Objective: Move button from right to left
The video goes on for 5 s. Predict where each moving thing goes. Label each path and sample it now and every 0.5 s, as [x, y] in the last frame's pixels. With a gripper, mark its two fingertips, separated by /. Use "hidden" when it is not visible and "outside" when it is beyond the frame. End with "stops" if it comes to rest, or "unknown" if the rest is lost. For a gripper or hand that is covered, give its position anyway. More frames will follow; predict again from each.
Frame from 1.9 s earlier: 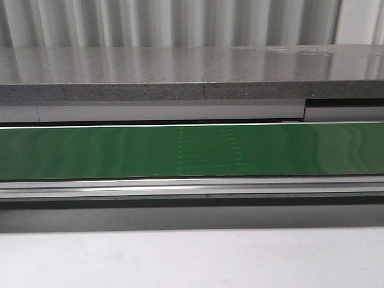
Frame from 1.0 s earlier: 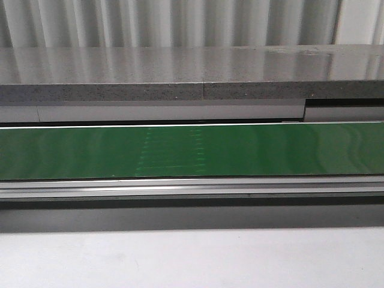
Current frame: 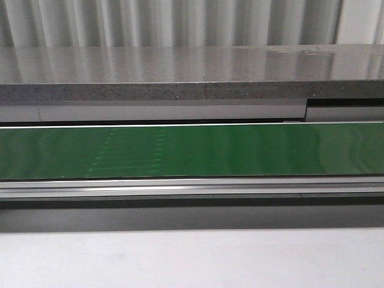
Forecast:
yellow push button with black and blue body: hidden hidden hidden hidden hidden hidden hidden hidden hidden [377, 129] [370, 134]

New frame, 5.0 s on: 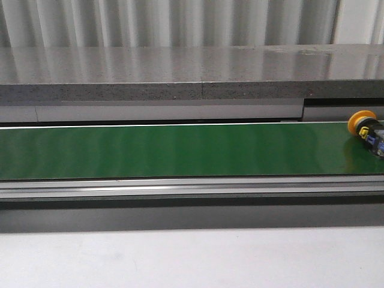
yellow push button with black and blue body: [370, 134] [356, 136] [335, 136] [314, 137] [292, 137] [269, 137] [247, 138] [226, 138] [205, 139] [184, 139] [162, 139]
robot's left gripper: outside outside outside outside outside outside outside outside [68, 104]/[121, 99] [136, 129]/[186, 126] [142, 158]/[189, 158]

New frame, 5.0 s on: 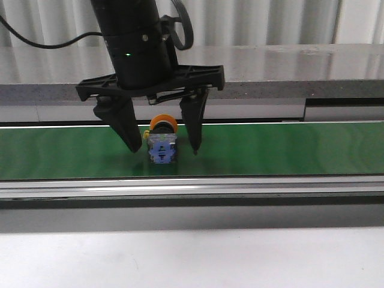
yellow push button with black and blue body: [162, 139] [157, 133] [89, 61] [1, 49] hidden hidden hidden hidden hidden hidden hidden
robot's left gripper: [142, 158]/[189, 158] [143, 155]/[166, 156] [68, 78]/[92, 80] outside outside outside outside outside outside outside outside

